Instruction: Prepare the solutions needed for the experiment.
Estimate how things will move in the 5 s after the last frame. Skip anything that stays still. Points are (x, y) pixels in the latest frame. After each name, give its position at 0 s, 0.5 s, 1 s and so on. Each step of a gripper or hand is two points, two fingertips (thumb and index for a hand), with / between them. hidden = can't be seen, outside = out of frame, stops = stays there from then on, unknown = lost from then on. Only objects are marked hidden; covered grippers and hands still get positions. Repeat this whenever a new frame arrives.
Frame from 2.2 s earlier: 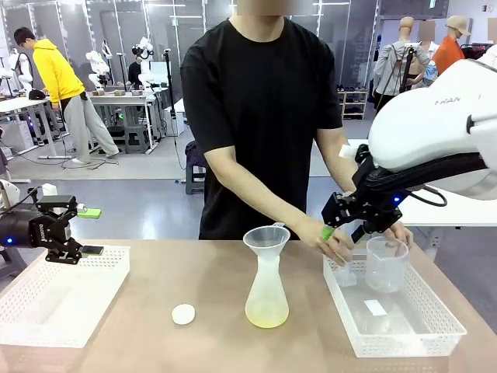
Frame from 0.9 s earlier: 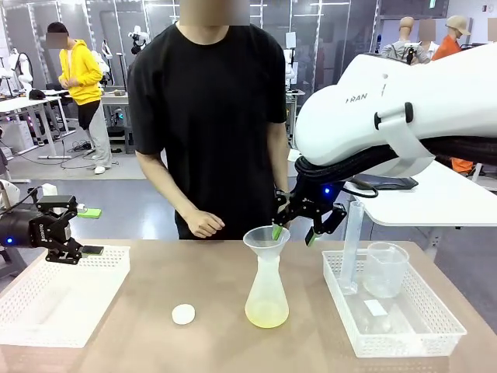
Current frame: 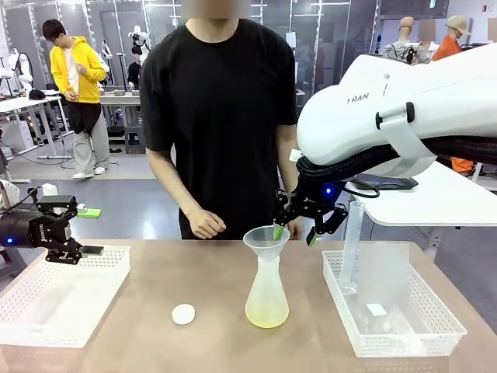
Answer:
clear plastic funnel: (267, 245) (267, 245) (267, 245) (267, 245) (267, 245) (267, 245) (264, 244) (260, 240) (258, 231) (257, 221) (259, 212)
hand on the right: (290, 234)/(294, 239) (301, 236)/(306, 242) (304, 237)/(308, 243) (301, 236)/(306, 243) stops
robot's right gripper: (307, 244)/(277, 237) (306, 243)/(275, 235) (302, 241)/(272, 233) (304, 249)/(280, 243) (289, 249)/(282, 247) (283, 248)/(281, 247) (283, 248)/(280, 247) (278, 243)/(275, 242) (276, 238)/(274, 237) (275, 228)/(272, 227) (274, 211)/(272, 211)

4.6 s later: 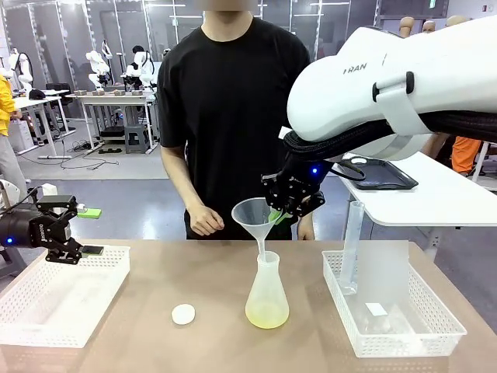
clear plastic funnel: (256, 219) (260, 211) (263, 202) (303, 189) (355, 185) (371, 197) (379, 212) (387, 226) (391, 257) (390, 278) (388, 293)
hand on the right: (299, 239)/(306, 243) (299, 239)/(306, 243) (299, 239)/(306, 243) (299, 239)/(306, 243) (298, 239)/(305, 243) (298, 239)/(305, 243) (297, 239)/(304, 243) (297, 239)/(304, 243) (297, 239)/(304, 243) (296, 238)/(303, 243) (283, 245)/(294, 254)
robot's right gripper: (274, 224)/(272, 223) (274, 208)/(272, 207) (278, 205)/(276, 205) (320, 193)/(318, 192) (377, 192)/(375, 190) (395, 197)/(392, 196) (394, 198)/(392, 196) (405, 228)/(403, 227) (413, 264)/(411, 262) (410, 282)/(407, 281) (416, 284)/(394, 273)

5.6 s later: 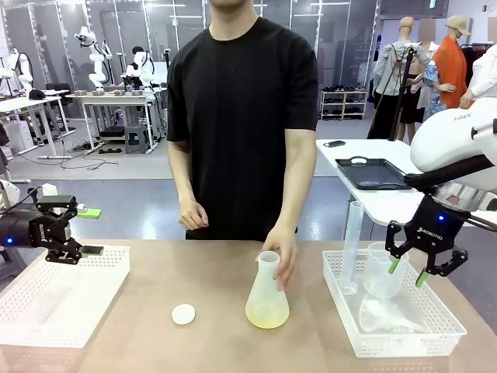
conical flask with yellow liquid: (267, 295) (255, 275) (247, 254) (246, 242) (246, 228) (239, 223) (238, 222) (240, 223) (234, 232) (228, 269) (220, 290)
white screw cap: (183, 314) (183, 314) (183, 314) (183, 314) (209, 232) (230, 182) (235, 186) (237, 188) (231, 197) (225, 230) (217, 254)
hand on the left: (207, 222)/(204, 226) (208, 224)/(203, 228) (204, 251)/(197, 260) (196, 295)/(184, 310) (212, 225)/(211, 238) (229, 170)/(230, 184) (231, 165)/(230, 178) (234, 161)/(225, 173) (239, 191)/(228, 205) (236, 224)/(218, 237) (229, 238)/(210, 251)
hand on the right: (256, 260)/(275, 277) (248, 237)/(256, 255) (241, 217)/(247, 233) (236, 207)/(249, 220) (233, 196)/(247, 203) (229, 193)/(236, 199) (229, 192)/(233, 199) (230, 194)/(236, 201) (231, 197)/(236, 206) (249, 209)/(256, 221) (281, 219)/(287, 225)
robot's right gripper: (417, 285)/(393, 272) (417, 285)/(393, 272) (386, 281)/(365, 266) (369, 255)/(357, 235) (371, 245)/(367, 221) (370, 239)/(369, 217) (368, 236)/(367, 214) stops

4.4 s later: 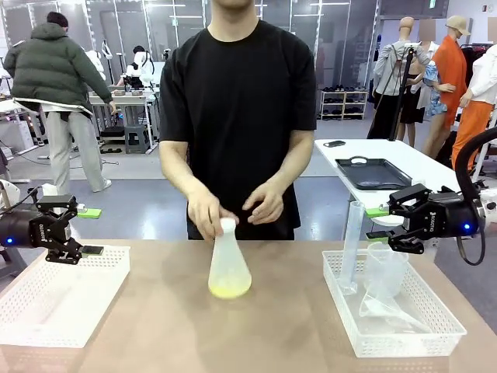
clear plastic funnel: (386, 311) (386, 311) (386, 311) (386, 311) (386, 311) (386, 311) (383, 298) (372, 236) (366, 186) (372, 166) (378, 172)
conical flask with yellow liquid: (229, 265) (221, 286) (218, 295) stops
white screw cap: (226, 225) (219, 249) (216, 259) stops
clear graduated cylinder: (352, 249) (352, 249) (352, 249) (352, 249) (352, 249) (352, 249) (351, 239) (348, 191) (343, 156) (350, 142) (357, 147)
clear plastic beaker: (385, 270) (385, 270) (385, 270) (385, 270) (385, 270) (385, 270) (383, 259) (374, 207) (365, 169) (368, 154) (374, 160)
white perforated basket: (389, 305) (389, 305) (389, 305) (389, 305) (389, 305) (389, 305) (386, 292) (370, 231) (361, 184) (366, 164) (372, 168)
hand on the left: (238, 221)/(220, 234) (230, 235)/(211, 248) (243, 240)/(230, 251) (270, 238)/(265, 248) (296, 237)/(301, 245) (377, 296)/(390, 313) (395, 310)/(406, 326) (366, 231)/(373, 242) (369, 184)/(372, 191) (375, 162)/(377, 169) (379, 164)/(382, 171)
hand on the right: (243, 207)/(249, 221) (275, 217)/(281, 225) (291, 218)/(298, 223) (298, 213)/(306, 218) (305, 207)/(314, 212) (324, 226)/(341, 225) (343, 239)/(357, 244) (346, 194)/(356, 208) (342, 159)/(351, 164) (347, 144)/(357, 148) (352, 149)/(363, 154)
robot's left gripper: (100, 216)/(102, 249) (100, 216)/(102, 249) (101, 216)/(102, 249) (121, 213)/(122, 232) (135, 248)/(143, 246) (129, 246)/(136, 246) (137, 249)/(149, 240) (143, 260)/(164, 243) (140, 258)/(161, 241) (161, 256)/(182, 235) (181, 266)/(200, 245)

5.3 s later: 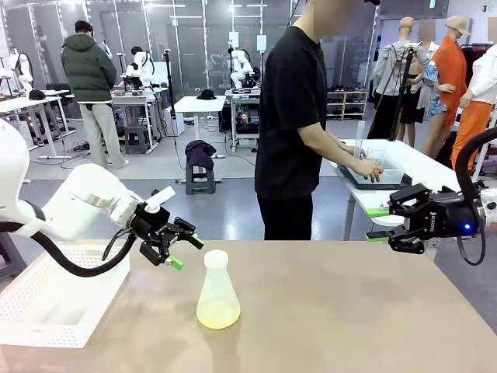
white perforated basket: (61, 296) (61, 296) (61, 296) (61, 296) (61, 296) (62, 294) (69, 286) (73, 281) (74, 280) (73, 281) (68, 285)
hand on the left: (379, 166)/(382, 173) (380, 166)/(383, 173) (381, 166)/(383, 173) (385, 166)/(387, 173) (389, 167)/(391, 173) stops
robot's left gripper: (183, 267)/(203, 247) (184, 264)/(205, 245) (182, 267)/(205, 247) (189, 276)/(211, 257) (197, 278)/(220, 260) (201, 274)/(225, 256) (210, 282)/(235, 263) (209, 283)/(236, 265) (212, 284)/(237, 268) (221, 280)/(233, 272) (225, 274)/(228, 273)

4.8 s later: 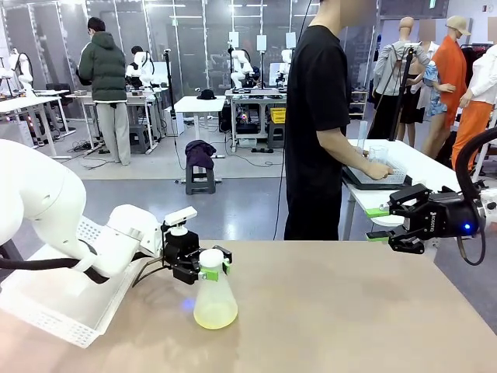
conical flask with yellow liquid: (214, 295) (210, 291) (210, 289) (187, 267) (158, 240) (120, 235) (77, 244) (44, 256) (52, 277) (55, 289) (57, 290)
white screw cap: (211, 258) (210, 254) (212, 252) (187, 231) (156, 206) (115, 201) (67, 210) (30, 222) (37, 243) (43, 256) (44, 257)
white perforated basket: (71, 281) (64, 291) (61, 295) stops
robot's left gripper: (225, 277)/(229, 274) (227, 273)/(228, 272) (226, 275)/(232, 271) (218, 261)/(225, 257) (181, 228)/(187, 224) (119, 201)/(124, 196) (70, 212)/(74, 206) (56, 233)/(60, 228) (62, 257)/(67, 252) (64, 272)/(70, 266) (59, 277)/(73, 263)

